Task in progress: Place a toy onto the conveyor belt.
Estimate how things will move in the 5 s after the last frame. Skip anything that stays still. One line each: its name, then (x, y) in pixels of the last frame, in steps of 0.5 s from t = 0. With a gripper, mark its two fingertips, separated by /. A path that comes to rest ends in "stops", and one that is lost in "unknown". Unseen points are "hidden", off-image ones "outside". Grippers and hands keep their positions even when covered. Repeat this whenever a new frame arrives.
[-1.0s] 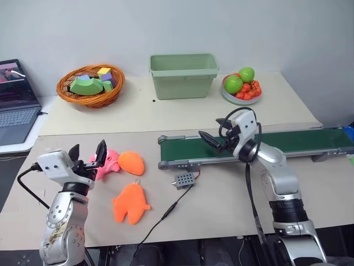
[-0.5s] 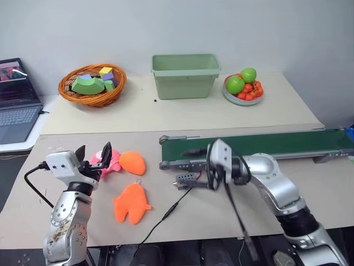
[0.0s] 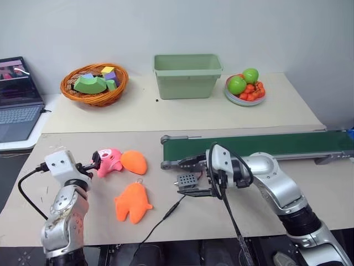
pink plush toy: (108, 162) (110, 162) (108, 163) (76, 126) (158, 119) (163, 140) (169, 148) (193, 147) (223, 145) (257, 143) (286, 140)
left gripper: (84, 157)/(97, 151) (103, 160)/(116, 158) (107, 158)/(110, 161) (76, 124)/(78, 127) (152, 112)/(158, 116) (160, 129)/(166, 137) (164, 133)/(172, 149) (166, 126)/(175, 145) (166, 124)/(176, 143) (167, 131)/(177, 151) (166, 134)/(177, 153)
right gripper: (177, 192)/(178, 163) (179, 188)/(181, 160) (181, 187)/(183, 159) (181, 186)/(184, 159) (183, 183)/(186, 157) (200, 171)/(207, 149) stops

